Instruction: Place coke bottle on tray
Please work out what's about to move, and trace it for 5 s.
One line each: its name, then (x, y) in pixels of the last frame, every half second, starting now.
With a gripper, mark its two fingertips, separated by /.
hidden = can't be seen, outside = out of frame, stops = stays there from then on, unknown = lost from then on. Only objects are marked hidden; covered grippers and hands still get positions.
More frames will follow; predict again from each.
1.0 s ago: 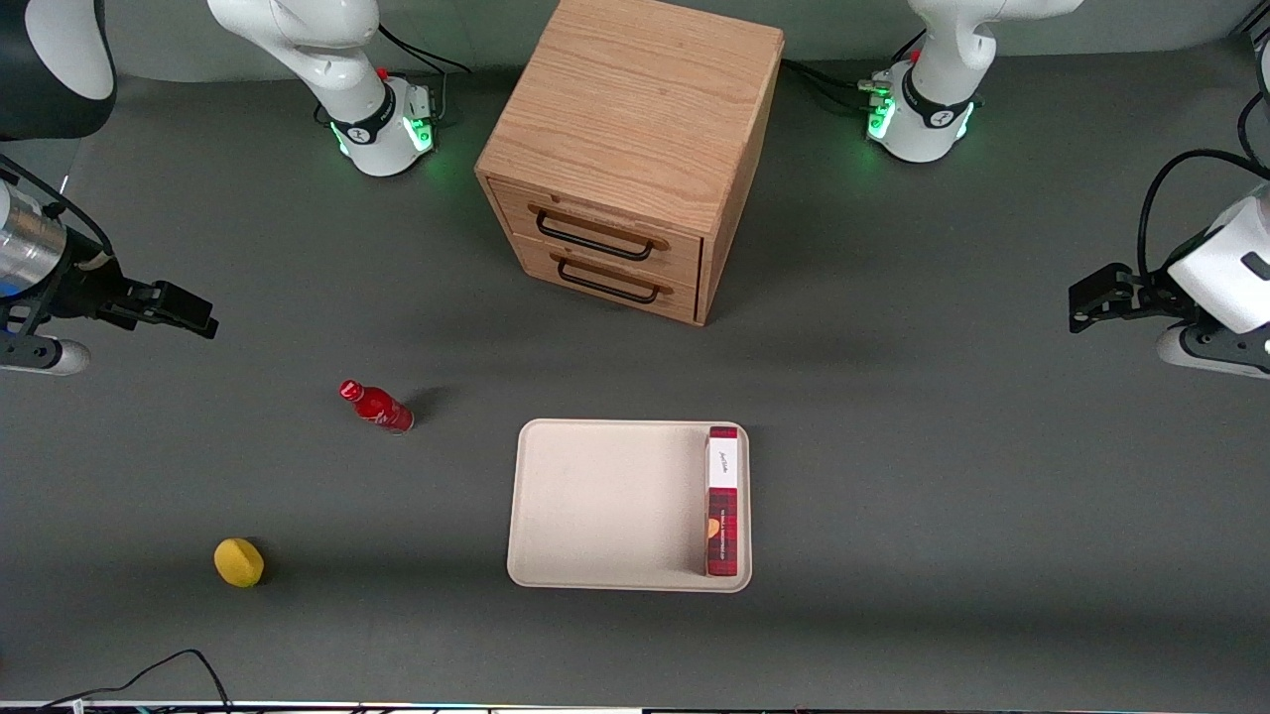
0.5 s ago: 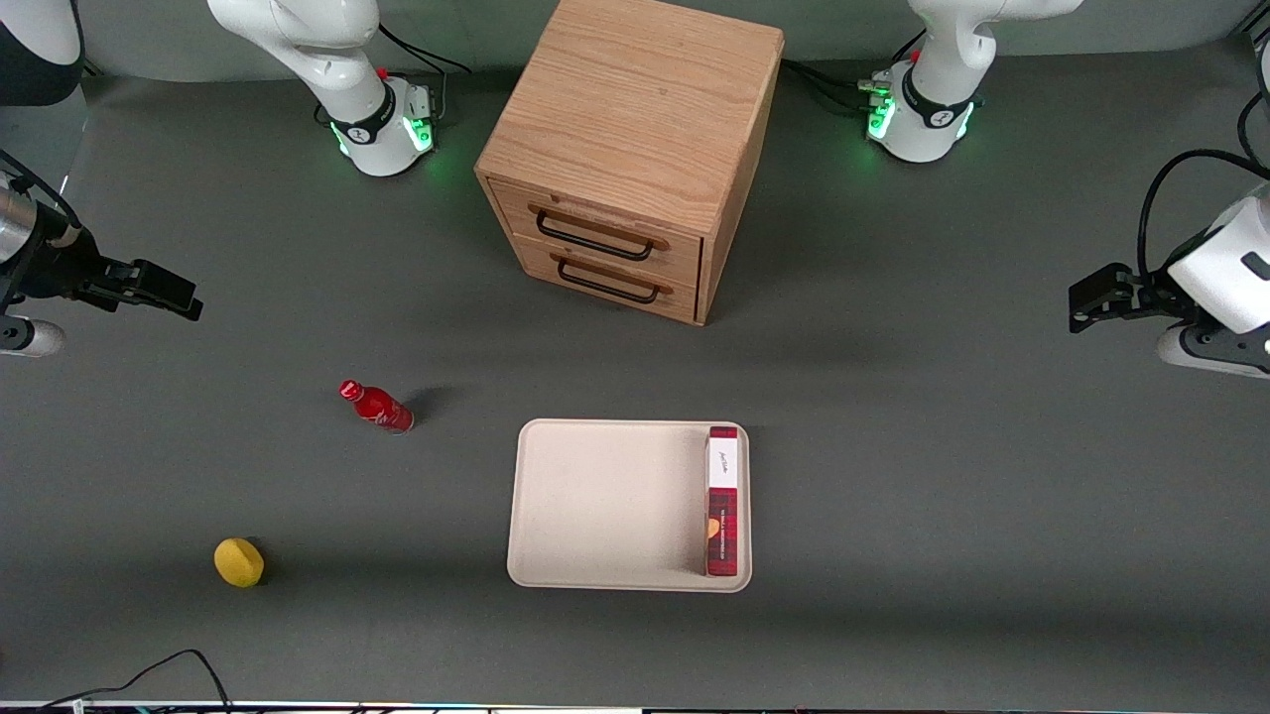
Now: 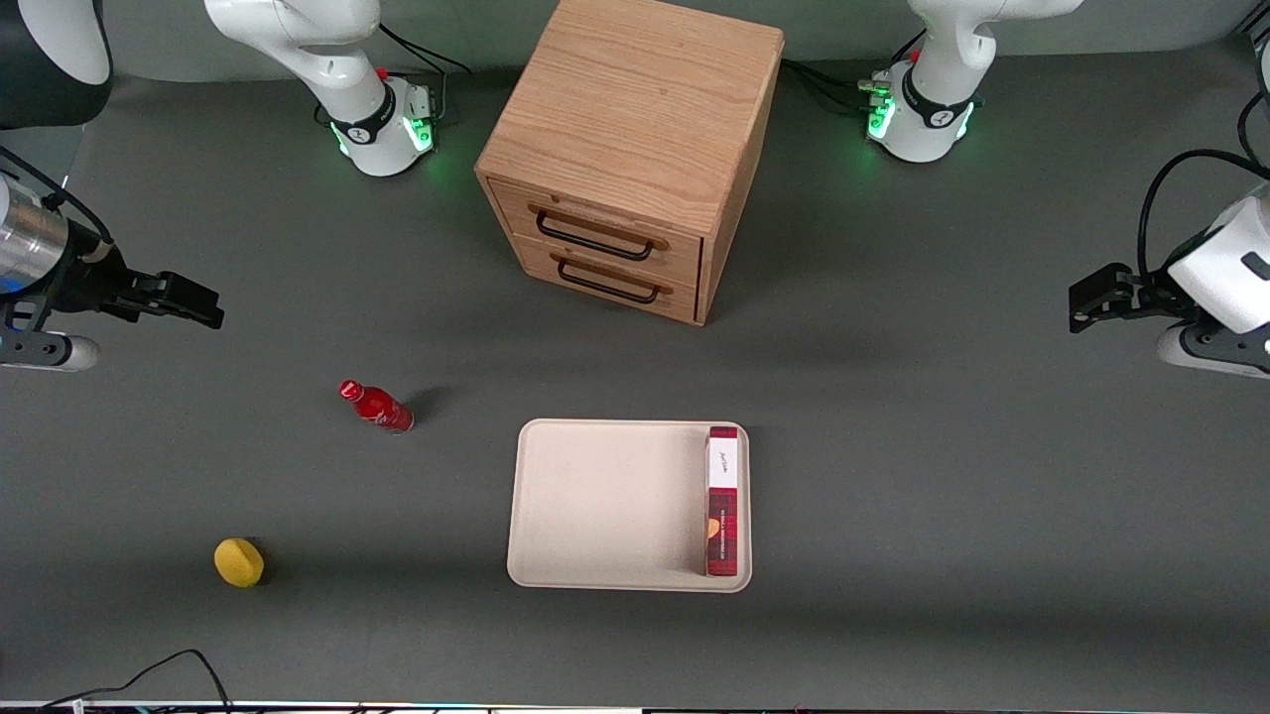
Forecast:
red coke bottle: (379, 407) (379, 407) (379, 407) (379, 407) (379, 407) (379, 407) (371, 400) (315, 367) (285, 359) (372, 405) (452, 456)
gripper: (142, 315)/(218, 321) (144, 313)/(215, 320) (249, 358)/(312, 362) (305, 375)/(361, 378) (323, 381)/(373, 381) (337, 386)/(370, 385) (350, 385)/(367, 385) (279, 346)/(300, 345) (220, 314)/(243, 313) (328, 386)/(350, 383) (443, 440)/(464, 436)

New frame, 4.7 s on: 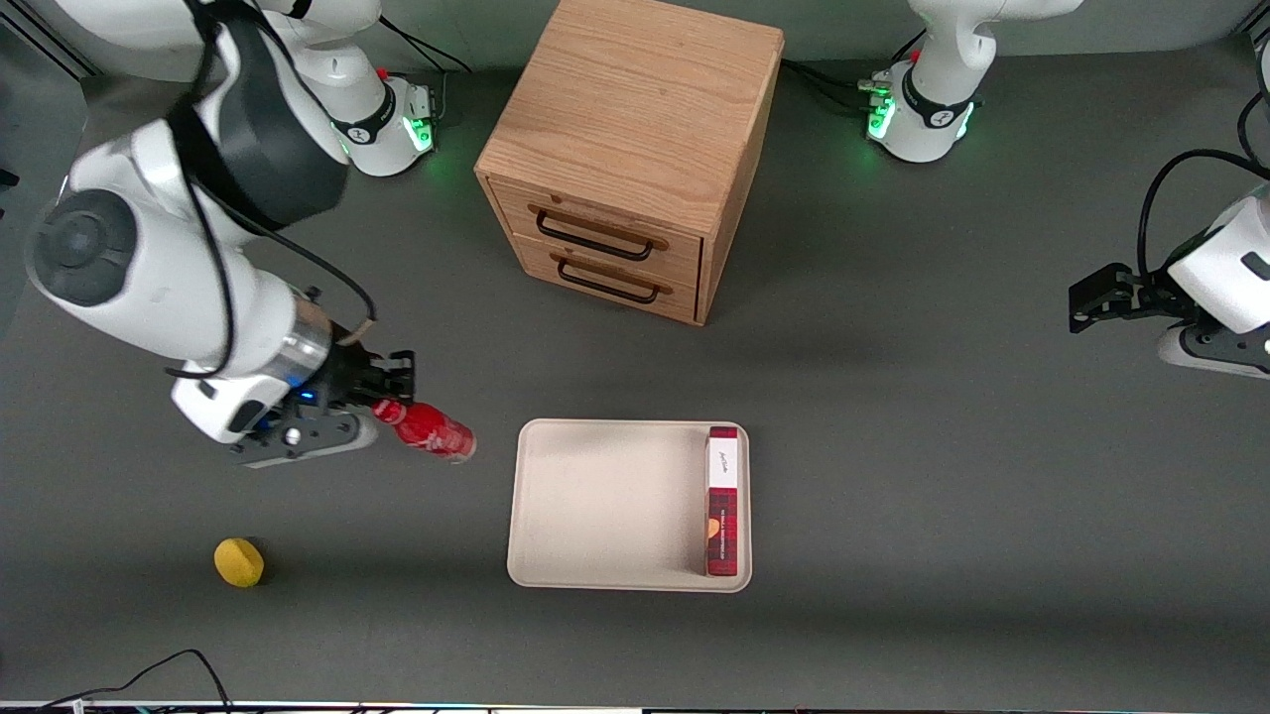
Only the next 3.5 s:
red coke bottle: (427, 430) (470, 473) (513, 515) (532, 530) stops
gripper: (387, 403)/(409, 398) (461, 467)/(482, 464) (493, 494)/(513, 491) (507, 505)/(526, 502) (504, 507)/(533, 503) (471, 502)/(534, 494) (350, 449)/(420, 444) (209, 337)/(284, 337)

